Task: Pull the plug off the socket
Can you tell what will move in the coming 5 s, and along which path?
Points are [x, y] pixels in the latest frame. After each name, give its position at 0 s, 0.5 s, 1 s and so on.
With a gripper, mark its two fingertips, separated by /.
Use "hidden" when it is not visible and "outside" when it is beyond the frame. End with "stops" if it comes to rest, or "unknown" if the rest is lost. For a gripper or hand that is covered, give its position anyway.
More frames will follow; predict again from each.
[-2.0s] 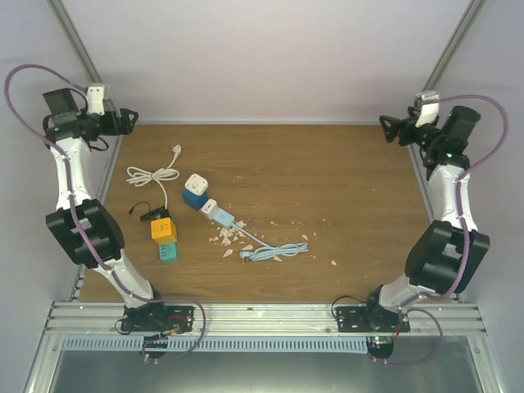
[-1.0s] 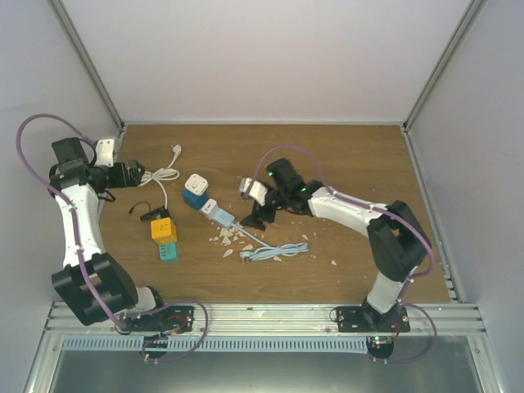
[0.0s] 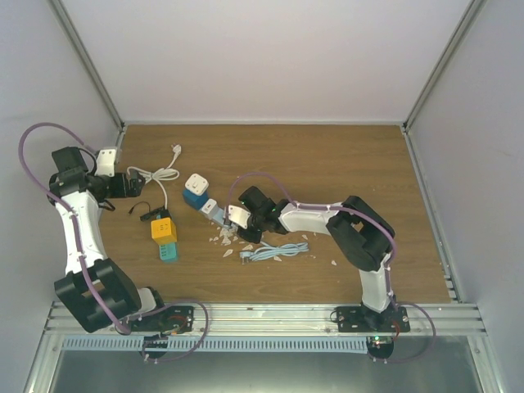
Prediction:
yellow cube plug adapter: [164, 231] [164, 231] [164, 231] [164, 231] [167, 228] [171, 225] [182, 227] [196, 232] [215, 242] [233, 251] [244, 251]
black power adapter: [160, 214] [160, 214] [160, 214] [160, 214] [169, 212] [178, 210] [195, 219] [212, 229] [231, 242] [250, 252] [261, 251]
teal power strip: [165, 237] [165, 237] [165, 237] [165, 237] [169, 234] [173, 232] [185, 233] [200, 238] [217, 248] [235, 256] [245, 256]
light blue power strip with adapters: [209, 206] [225, 210] [258, 204] [289, 194] [297, 192] [304, 189] stops
robot's left gripper: [114, 181]/[143, 180] [117, 186]/[145, 184] [141, 192]/[161, 192] [161, 197]/[174, 197] [167, 195]/[177, 196] [189, 192]/[196, 194] [223, 201]/[229, 206] [242, 229]/[245, 236] [255, 249]/[255, 256] [285, 245]/[285, 252] [293, 226]/[292, 250]
robot's right gripper: [239, 233]/[240, 228] [262, 223]/[262, 221] [295, 217]/[296, 216] [323, 209]/[324, 208] [340, 208]/[345, 203] [342, 206]/[356, 193] [342, 198]/[359, 183] [347, 194]/[366, 178] [351, 193]/[370, 179] [354, 194]/[374, 180] [348, 198]/[366, 181]

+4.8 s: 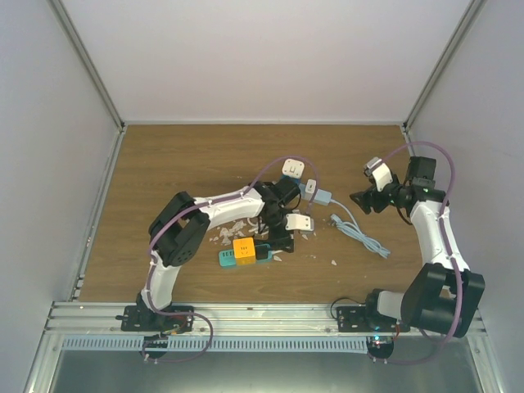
yellow cube plug adapter: [244, 251] [244, 251] [244, 251] [244, 251] [244, 251] [243, 248] [246, 237] [257, 231] stops
black power adapter: [261, 251] [261, 251] [261, 251] [261, 251] [261, 251] [260, 248] [262, 239] [273, 234] stops
teal power strip: [245, 256] [245, 256] [245, 256] [245, 256] [245, 256] [243, 253] [247, 242] [258, 236] stops
robot's left gripper: [292, 233]/[292, 252] [273, 202]/[276, 232] [204, 169]/[225, 188] [189, 172]/[213, 185] [187, 176]/[212, 189] [187, 176]/[211, 191] [196, 181]/[215, 202] [219, 212]/[224, 241] [233, 221]/[232, 249] [247, 223]/[244, 250] [251, 212]/[249, 243]
robot's right gripper: [351, 196]/[370, 181] [336, 203]/[349, 181] [291, 236]/[291, 207] [270, 261]/[263, 234] [264, 264]/[257, 239] [260, 258]/[257, 241] [263, 245]/[264, 231] [274, 250]/[276, 229] [274, 248]/[277, 223] [274, 243]/[275, 227] [272, 240]/[272, 231]

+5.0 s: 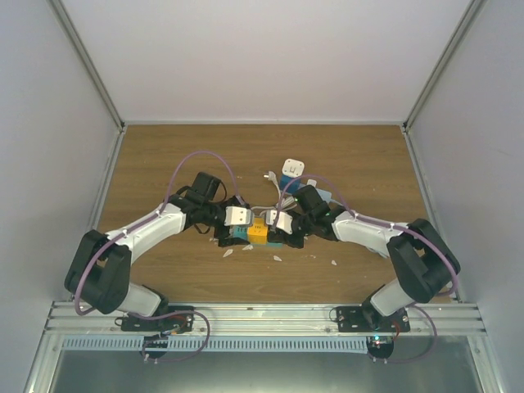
yellow cube plug adapter: [257, 231] [255, 236] [255, 238] [253, 240] [251, 242] [250, 242] [250, 242] [249, 242] [248, 242] [245, 244] [228, 221]
black power adapter: [273, 234] [272, 237] [271, 239] [270, 240] [268, 241] [268, 241] [267, 242] [266, 242] [265, 241] stops
teal power strip: [258, 237] [257, 241] [256, 243] [254, 245] [251, 247] [251, 247] [251, 247] [250, 247] [249, 247] [249, 244] [250, 240]
robot's left gripper: [251, 213]/[249, 243] [252, 222]/[248, 252] [253, 228]/[252, 248] [253, 229]/[251, 248] [249, 232]/[248, 252] [254, 229]/[253, 255] [252, 229]/[253, 254] [252, 231]/[253, 250] [249, 231]/[250, 251] [253, 236]/[252, 255] [227, 205]/[231, 222]
robot's right gripper: [272, 240]/[272, 231] [269, 244]/[269, 236] [268, 246]/[268, 238] [267, 247]/[267, 239] [265, 248]/[265, 240] [265, 248]/[265, 240] [265, 248]/[265, 240] [266, 248]/[266, 240] [263, 248]/[263, 240] [264, 244]/[265, 236] [264, 242]/[265, 235]

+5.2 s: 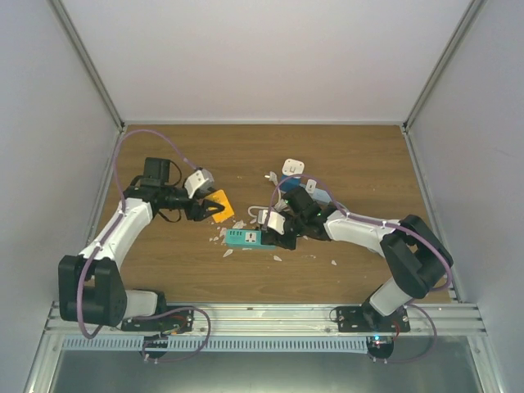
yellow cube plug adapter: [219, 205] [193, 176] [164, 157] [162, 154] [163, 155] [162, 154] [155, 155] stops
robot's left gripper: [216, 193]/[223, 207] [185, 167]/[195, 173] [156, 152]/[166, 152] [153, 148]/[163, 147] [156, 152]/[165, 148] [150, 150]/[164, 145] [142, 151]/[158, 147] [135, 141]/[156, 143] [162, 151]/[179, 171] [218, 204]/[220, 232] [232, 220]/[231, 241]
robot's right gripper: [265, 243]/[266, 233] [269, 248]/[272, 228] [278, 246]/[280, 219] [286, 241]/[289, 213] [289, 240]/[293, 212] [287, 235]/[291, 206] [286, 235]/[290, 206] [287, 240]/[290, 211] [281, 244]/[282, 217] [274, 249]/[273, 225] [269, 248]/[269, 231]

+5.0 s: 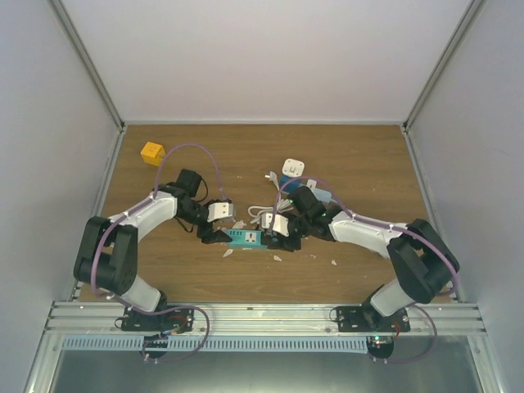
black power adapter: [267, 237] [267, 237] [267, 237] [267, 237] [266, 237] [265, 236] [268, 231] [268, 216] [264, 186] [260, 169] [259, 164]
robot's left gripper: [232, 220]/[231, 241] [244, 222]/[245, 240] [246, 224]/[247, 243] [244, 229]/[244, 247] [242, 233]/[242, 248] [241, 234]/[241, 248] [241, 234]/[241, 249] [239, 224]/[241, 249] [231, 188]/[244, 214] [250, 163]/[266, 189] [253, 160]/[267, 181]
robot's right gripper: [269, 248]/[268, 231] [266, 242]/[266, 233] [266, 242]/[266, 234] [266, 242]/[266, 234] [265, 243]/[265, 235] [264, 242]/[264, 234] [264, 241]/[264, 232] [269, 224]/[270, 216] [265, 187]/[268, 179] [261, 169]/[264, 164] [260, 167]/[263, 162]

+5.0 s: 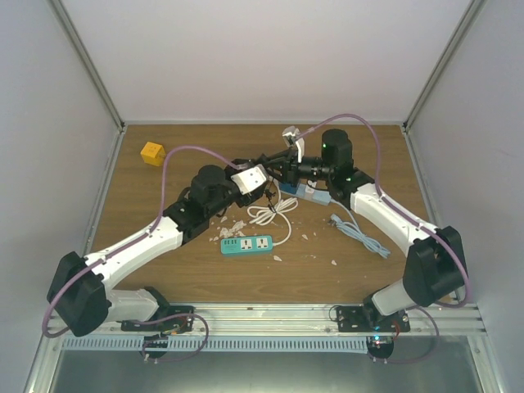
black power adapter: [259, 164] [257, 165] [247, 167] [200, 165] [177, 174] [156, 184] [144, 187] stops
teal power strip: [246, 245] [246, 245] [246, 245] [246, 245] [246, 245] [246, 245] [246, 245] [247, 247] [248, 255] [253, 263] [258, 264]
robot's left gripper: [253, 160]/[267, 181] [257, 161]/[265, 172] [246, 164]/[253, 175] [195, 162]/[205, 169] [159, 182]/[169, 185] [148, 189]/[157, 190] [140, 189]/[150, 189] [130, 189]/[151, 190] [137, 173]/[161, 181] [166, 174]/[184, 189] [188, 187]/[200, 207]
robot's right gripper: [260, 167]/[263, 162] [260, 168]/[263, 164] [257, 178]/[267, 159] [262, 187]/[271, 162] [264, 208]/[270, 188] [263, 205]/[269, 188] [263, 214]/[268, 198] [261, 224]/[264, 211] [267, 242]/[269, 231] [290, 253]/[293, 243] [308, 256]/[309, 248]

